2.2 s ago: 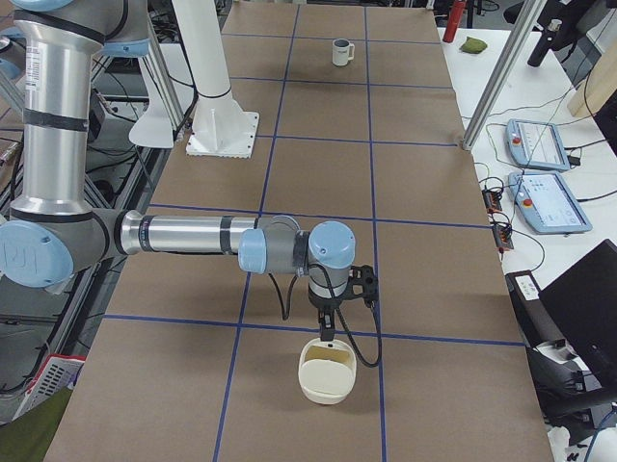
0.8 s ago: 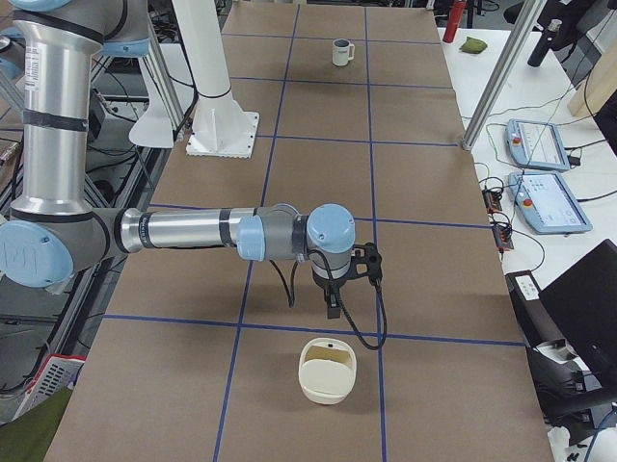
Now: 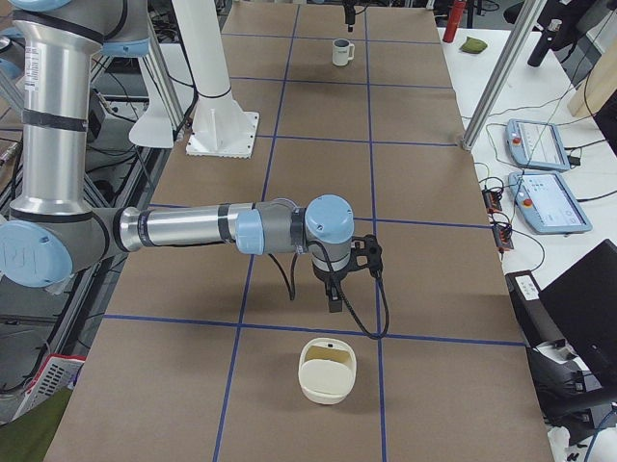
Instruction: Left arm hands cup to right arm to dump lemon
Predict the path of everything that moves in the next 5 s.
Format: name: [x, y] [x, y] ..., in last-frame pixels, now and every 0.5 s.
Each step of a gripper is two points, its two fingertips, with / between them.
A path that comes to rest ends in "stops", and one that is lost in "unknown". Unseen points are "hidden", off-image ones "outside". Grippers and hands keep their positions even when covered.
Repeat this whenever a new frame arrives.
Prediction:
white mug: [341, 52] [341, 52] [341, 52] [341, 52] [347, 51] [354, 50] [370, 52] [387, 54] [393, 73] [397, 93] [396, 99]
robot's left gripper: [343, 33]/[346, 41] [338, 42]/[340, 50] [336, 46]/[338, 54] [337, 49]/[338, 56] [337, 54]/[338, 54] [350, 49]/[350, 49] [371, 40]/[371, 41] [380, 50]/[381, 51] [386, 71]/[387, 71] [387, 90]/[387, 91] [390, 101]/[390, 101]
robot's right gripper: [329, 272]/[334, 305] [329, 271]/[334, 305] [329, 271]/[334, 304] [330, 270]/[335, 304] [336, 265]/[341, 298] [350, 252]/[356, 285] [371, 218]/[379, 248] [382, 176]/[392, 199] [384, 146]/[399, 165] [378, 127]/[395, 142] [361, 118]/[378, 131]

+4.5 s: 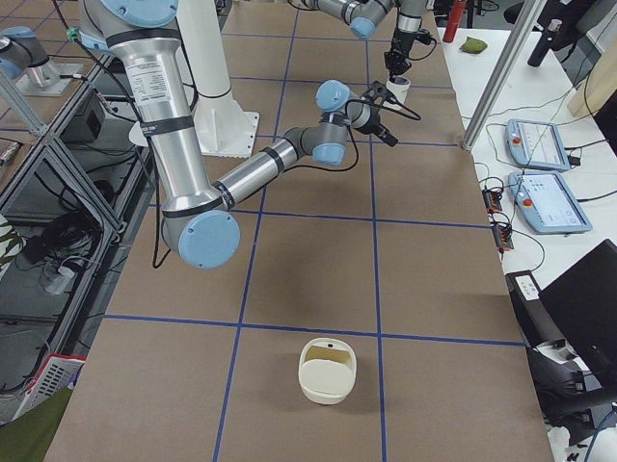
white mug: [397, 92] [396, 99] [394, 105] [392, 111] [390, 101] [385, 98] [380, 101] [377, 102] stops
robot's left gripper: [387, 90]/[387, 90] [389, 101]/[390, 101] [385, 106]/[386, 107] [384, 107]/[384, 107] [381, 97]/[382, 98] [377, 93]/[378, 94] [370, 98]/[371, 98] [367, 99]/[367, 99] stops
robot's right gripper: [378, 127]/[395, 143] [362, 118]/[378, 131] [358, 115]/[374, 127] [356, 112]/[372, 124] [355, 107]/[371, 119] stops

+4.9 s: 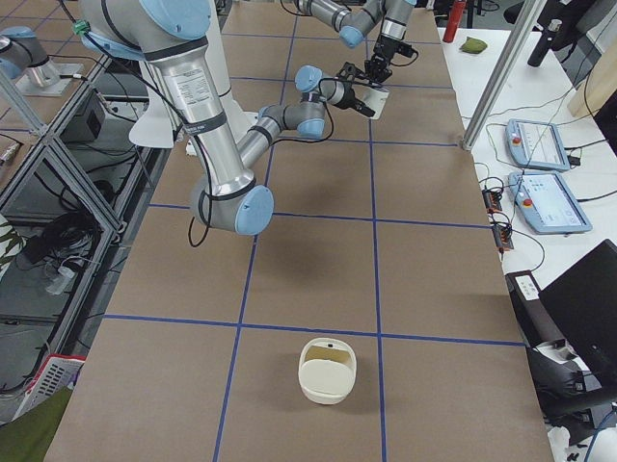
white mug: [375, 102] [371, 104] [367, 106] [366, 106] [365, 106] [365, 106] [370, 109] [376, 112] [387, 146] [397, 182] [382, 224]
robot's left gripper: [365, 98]/[366, 99] [364, 99]/[364, 99] [359, 101]/[360, 102] [357, 102]/[358, 102] [357, 102]/[358, 102] [356, 100]/[360, 102] [355, 92]/[368, 99] [368, 81]/[383, 86] [379, 71]/[393, 76] [383, 68]/[398, 72] [384, 67]/[398, 72]
robot's right gripper: [358, 104]/[374, 114] [358, 104]/[374, 115] [358, 105]/[374, 116] [358, 105]/[374, 116] [359, 105]/[374, 116] [360, 106]/[374, 116] [361, 106]/[375, 116] [370, 111]/[384, 122] [393, 143]/[403, 156] [394, 181]/[403, 199] [379, 222]/[385, 248]

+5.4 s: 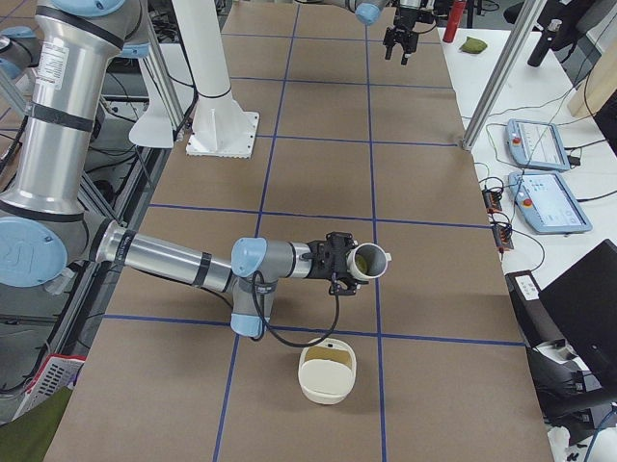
white mug: [368, 262] [353, 281] [337, 300] [333, 304] [331, 305] [330, 306] [329, 310] [328, 313] [328, 317] stops
yellow lemon: [361, 264] hidden hidden hidden hidden hidden hidden hidden hidden [321, 354] hidden
robot's left gripper: [385, 67]/[399, 72] [385, 67]/[399, 72] [386, 68]/[400, 72] [388, 68]/[402, 72] [390, 67]/[404, 72] [391, 67]/[404, 72] [392, 68]/[405, 73] [394, 69]/[407, 73] stops
robot's right gripper: [366, 250]/[368, 281] [349, 273]/[347, 304] [340, 282]/[335, 309] [344, 285]/[334, 305] [352, 294]/[339, 307] [341, 297]/[330, 305] [340, 304]/[330, 305] [342, 308]/[331, 302] [342, 314]/[331, 303] [340, 321]/[330, 306] [340, 323]/[331, 305]

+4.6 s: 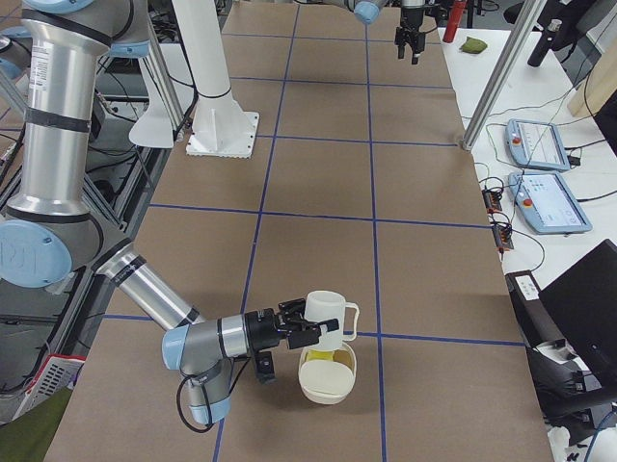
white mug: [327, 320] [328, 318] [329, 315] [327, 311] [325, 306] [329, 303] [359, 283] [394, 260] [433, 230] [443, 193] [427, 150]
robot's left gripper: [398, 66]/[410, 71] [398, 66]/[411, 71] [398, 67]/[410, 72] [397, 68]/[409, 73] [395, 71]/[407, 77] [394, 72]/[406, 78] [391, 76]/[403, 82] stops
robot's right gripper: [340, 322]/[330, 306] [340, 322]/[331, 304] [342, 315]/[332, 301] [340, 305]/[332, 300] [335, 295]/[331, 303] [335, 286]/[333, 306] [351, 272]/[350, 303] [387, 245]/[387, 278] [425, 223]/[430, 255] [451, 190]/[461, 215] [428, 146]/[437, 162]

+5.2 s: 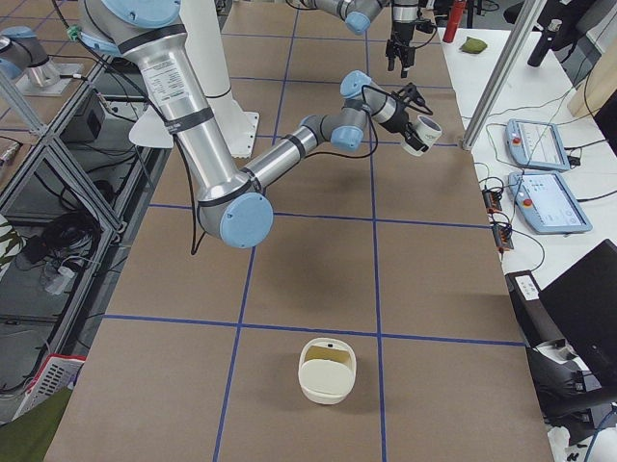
white mug: [422, 136] [404, 122] [386, 108] [377, 104] [370, 100] stops
robot's left gripper: [388, 78]/[400, 84] [385, 78]/[397, 84] [379, 78]/[391, 83] [374, 79]/[386, 84] [369, 80]/[380, 85] [362, 86]/[373, 92] [362, 90]/[370, 94] [363, 94]/[368, 96] stops
robot's right gripper: [418, 136]/[427, 150] [399, 119]/[406, 129] [384, 110]/[391, 118] [372, 102]/[378, 108] stops

